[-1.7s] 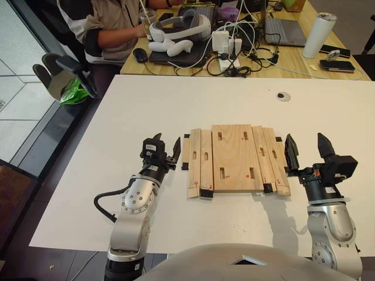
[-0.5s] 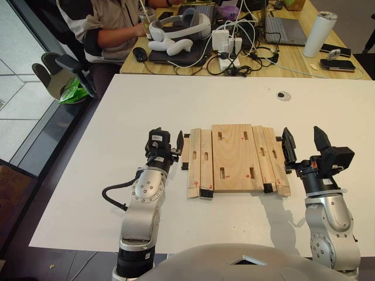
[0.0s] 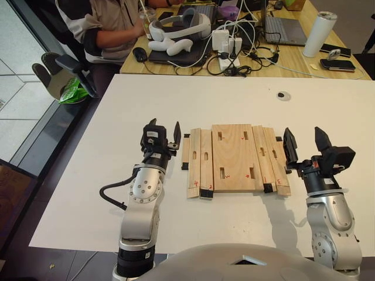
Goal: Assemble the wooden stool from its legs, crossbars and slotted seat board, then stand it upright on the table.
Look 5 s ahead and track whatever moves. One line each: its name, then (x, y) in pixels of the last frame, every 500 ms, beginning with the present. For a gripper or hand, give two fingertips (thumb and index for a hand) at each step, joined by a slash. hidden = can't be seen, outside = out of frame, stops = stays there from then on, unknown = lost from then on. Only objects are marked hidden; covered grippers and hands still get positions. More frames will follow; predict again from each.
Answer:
short wooden crossbar with black ends: (186, 152) (186, 152) (186, 152) (186, 152) (184, 151) (181, 149) (179, 148) (211, 114) (253, 73) (281, 75) (279, 91)
short wooden crossbar with black ends: (284, 155) (284, 155) (284, 155) (288, 155) (292, 155) (293, 155) stops
slotted wooden seat board: (236, 158) (236, 158) (236, 158) (240, 159) (243, 159) (245, 160) stops
wooden leg marked 1: (264, 159) (264, 159) (264, 159) (268, 159) (272, 160) (273, 160) stops
wooden leg marked 2: (206, 163) (206, 163) (207, 163) (211, 164) (214, 165) (216, 166) stops
wooden leg marked 3: (276, 161) (276, 161) (276, 161) (281, 162) (285, 162) (287, 163) stops
wooden leg marked 4: (195, 163) (195, 163) (195, 163) (199, 164) (202, 165) (204, 166) stops
left gripper: (155, 118)/(178, 121) (170, 140)/(190, 145) (170, 147)/(192, 151) (171, 148)/(193, 151) (174, 149)/(192, 152) (173, 149)/(187, 151) (172, 149)/(182, 151) (202, 115)/(211, 122) (240, 73)/(250, 87) (265, 75)/(274, 90) (246, 78)/(259, 94)
right gripper: (287, 128)/(316, 127) (289, 125)/(319, 126) (290, 124)/(319, 125) (289, 122)/(318, 123) (291, 120)/(320, 121) (293, 118)/(323, 119) (296, 115)/(325, 117) (289, 95)/(309, 95) (279, 70)/(287, 67) (266, 60)/(272, 54) (267, 79)/(272, 75)
hand on the left: (142, 19)/(146, 25) (135, 17)/(139, 23) outside (61, 75)/(56, 80) (61, 75)/(56, 80) (61, 76)/(56, 80) (61, 77)/(57, 80) (61, 84)/(58, 88) (60, 94)/(59, 98) (64, 91)/(64, 98) (65, 92)/(65, 98)
hand on the right: (169, 5)/(173, 4) outside (125, 42)/(126, 50) (122, 57)/(121, 64) (119, 67)/(117, 73) (119, 68)/(117, 74) (119, 68)/(117, 74) outside outside (117, 64)/(119, 70) outside

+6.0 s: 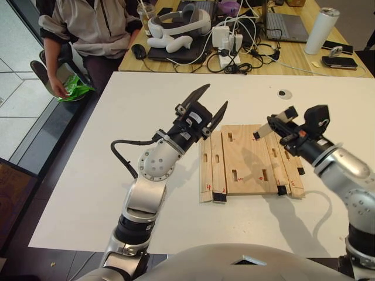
short wooden crossbar with black ends: (275, 124) (298, 142) (288, 137) (286, 141) (285, 142) (283, 134) (278, 127) (275, 128) stops
wooden leg marked 1: (275, 160) (275, 160) (275, 160) (275, 160) (275, 159) (273, 151) (268, 142) (267, 145) stops
left gripper: (210, 84)/(227, 101) (201, 83)/(220, 98) (200, 87)/(219, 101) (173, 100)/(195, 106) (153, 107)/(177, 109) (148, 105)/(173, 106) (148, 101)/(173, 102) (147, 102)/(172, 103) (147, 103)/(171, 104) (148, 104)/(172, 105) (151, 103)/(175, 104)
right gripper: (268, 118)/(273, 115) (293, 135)/(299, 133) (284, 131)/(290, 130) (281, 136)/(289, 134) (280, 137)/(288, 135) (279, 128)/(287, 128) (274, 120)/(283, 120) (268, 127)/(280, 125) (264, 122)/(281, 119) (266, 82)/(288, 78) (265, 86)/(285, 84)
hand on the left: (67, 93)/(66, 98) (69, 94)/(67, 100) (67, 93)/(66, 98) (64, 92)/(62, 98) (58, 90)/(55, 96) (55, 83)/(54, 90) (91, 51)/(98, 59) (113, 40)/(121, 47) (119, 40)/(127, 47) stops
hand on the right: outside outside outside outside outside outside (104, 42)/(95, 50) (109, 41)/(101, 50) (115, 40)/(107, 50) stops

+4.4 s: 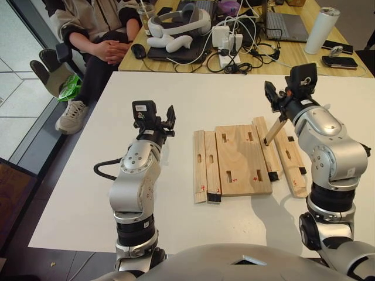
short wooden crossbar with black ends: (276, 129) (273, 129) (272, 131) (270, 133) (260, 134) (251, 137) (248, 139) (250, 136) (255, 122) (261, 107) (264, 75)
wooden leg marked 1: (267, 148) (267, 148) (267, 148) (267, 148) (267, 148) (267, 148) (269, 147) (270, 145) (275, 133) (280, 121) (278, 94)
wooden leg marked 3: (290, 162) (290, 162) (290, 162) (290, 162) hidden hidden (290, 161) (290, 162) (291, 166) (291, 170) (291, 170)
left gripper: (147, 104)/(172, 105) (151, 103)/(175, 104) (151, 102)/(176, 104) (152, 102)/(177, 103) (152, 102)/(177, 103) (152, 103)/(177, 104) (155, 104)/(179, 105) (155, 104)/(180, 105) (156, 103)/(180, 104) (157, 103)/(181, 104) (180, 100)/(203, 103)
right gripper: (266, 81)/(288, 77) (266, 85)/(287, 83) (260, 89)/(279, 87) (254, 95)/(271, 93) (247, 105)/(263, 104) (246, 110)/(263, 111) (264, 102)/(287, 105) (262, 118)/(283, 119) (270, 108)/(286, 105) (277, 99)/(288, 92) (286, 65)/(295, 64)

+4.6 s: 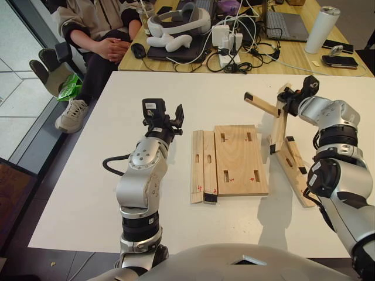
short wooden crossbar with black ends: (262, 104) (265, 68) (266, 47) (264, 48) (262, 49) (279, 71) (278, 98) (272, 101) (279, 86) (276, 112) (270, 149)
wooden leg marked 1: (281, 119) (278, 87) (277, 68) (278, 67) (279, 66) (300, 83) (304, 102) (301, 101) (317, 79) (311, 108) (299, 150)
left gripper: (157, 102)/(181, 104) (185, 99)/(209, 103) (203, 99)/(225, 105) (204, 104)/(226, 111) (205, 108)/(228, 116) (209, 121)/(229, 133) (216, 126)/(235, 140) (219, 128)/(237, 144) (220, 132)/(236, 149) (219, 139)/(233, 158) (217, 148)/(229, 169)
right gripper: (279, 97)/(288, 90) (288, 57)/(297, 57) (295, 33)/(303, 38) (299, 35)/(307, 39) (302, 36)/(311, 39) (322, 57)/(330, 60) (321, 79)/(329, 83) (313, 79)/(324, 82) (324, 57)/(340, 61) (320, 85)/(333, 89) (311, 126)/(319, 129)
hand on the left: (120, 39)/(127, 46) (119, 39)/(127, 46) (116, 46)/(123, 53) (110, 63)/(112, 70) (103, 80)/(101, 86) (96, 86)/(92, 92) (94, 86)/(91, 92) (98, 85)/(94, 91) (101, 84)/(99, 93) (93, 83)/(91, 91) (83, 82)/(80, 88)
hand on the right: (115, 40)/(108, 50) (115, 39)/(108, 50) (113, 41)/(108, 51) (108, 44)/(107, 54) (102, 48)/(107, 57) (98, 49)/(106, 58) (96, 51)/(104, 59) (89, 65)/(101, 73) (83, 78)/(93, 89) (82, 84)/(92, 94) (81, 90)/(94, 97)

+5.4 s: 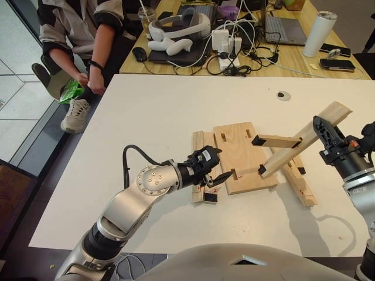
short wooden crossbar with black ends: (277, 142) (278, 139) (279, 138) (273, 136) (266, 134) (249, 125) (231, 115) (238, 117) (241, 108) (242, 106) (244, 104)
slotted wooden seat board: (243, 157) (243, 157) (243, 157) (245, 151) (248, 145) (239, 135) (227, 124) (232, 126) (241, 119) (241, 117) (241, 115)
wooden leg marked 1: (305, 140) (306, 133) (308, 136) (303, 131) (298, 126) (281, 115) (261, 105) (269, 110) (273, 105) stops
left gripper: (221, 150)/(233, 172) (223, 151)/(235, 172) (223, 152)/(235, 173) (211, 131)/(226, 148) (198, 111)/(218, 124) (198, 99)/(218, 112) (189, 86)/(211, 97) (131, 53)/(161, 48) (132, 55)/(163, 50) (136, 52)/(164, 48) (139, 50)/(166, 46)
right gripper: (315, 117)/(325, 120) (314, 109)/(326, 113) (319, 113)/(330, 117) (310, 110)/(323, 114) (302, 107)/(317, 111) (282, 96)/(297, 101) (261, 85)/(276, 90) (270, 91)/(284, 96) (275, 86)/(288, 92) (277, 85)/(289, 91) (278, 84)/(291, 90)
hand on the left: (88, 78)/(86, 85) (77, 84)/(77, 91) (83, 81)/(80, 88) (76, 84)/(73, 90) (70, 86)/(65, 91) (69, 89)/(65, 94) (72, 92)/(68, 96) (73, 91)/(69, 95) (76, 89)/(73, 94) (84, 91)/(81, 97) (91, 92)/(90, 100)
hand on the right: (88, 85)/(96, 93) (78, 90)/(89, 98) (83, 88)/(90, 95) (84, 88)/(91, 95) (85, 88)/(92, 95) (85, 87)/(92, 95) (85, 86)/(92, 94) (85, 86)/(93, 93) (84, 85)/(92, 92) (86, 86)/(94, 93) (88, 87)/(96, 94)

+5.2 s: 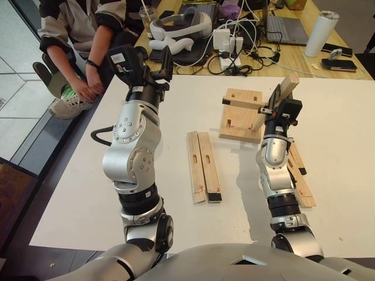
short wooden crossbar with black ends: (244, 104) (244, 103) (243, 102) (241, 101) (239, 99) stops
wooden leg marked 1: (275, 102) (274, 102) (273, 101) (271, 101) (267, 101) stops
left gripper: (141, 49)/(167, 46) (139, 52)/(166, 49) (138, 55)/(165, 52) (134, 58)/(162, 55) (130, 59)/(158, 56) (134, 71)/(161, 69) (151, 98)/(174, 99) (167, 124)/(187, 130) (175, 144)/(192, 152) (172, 135)/(189, 143) (172, 117)/(189, 122)
right gripper: (279, 84)/(291, 90) outside outside outside outside (257, 97)/(282, 89) (264, 98)/(288, 91) (272, 99)/(294, 93) (280, 98)/(303, 94) (258, 123)/(279, 117) (217, 161)/(233, 153)
hand on the left: (94, 93)/(93, 101) (93, 91)/(91, 97) (92, 89)/(89, 94) stops

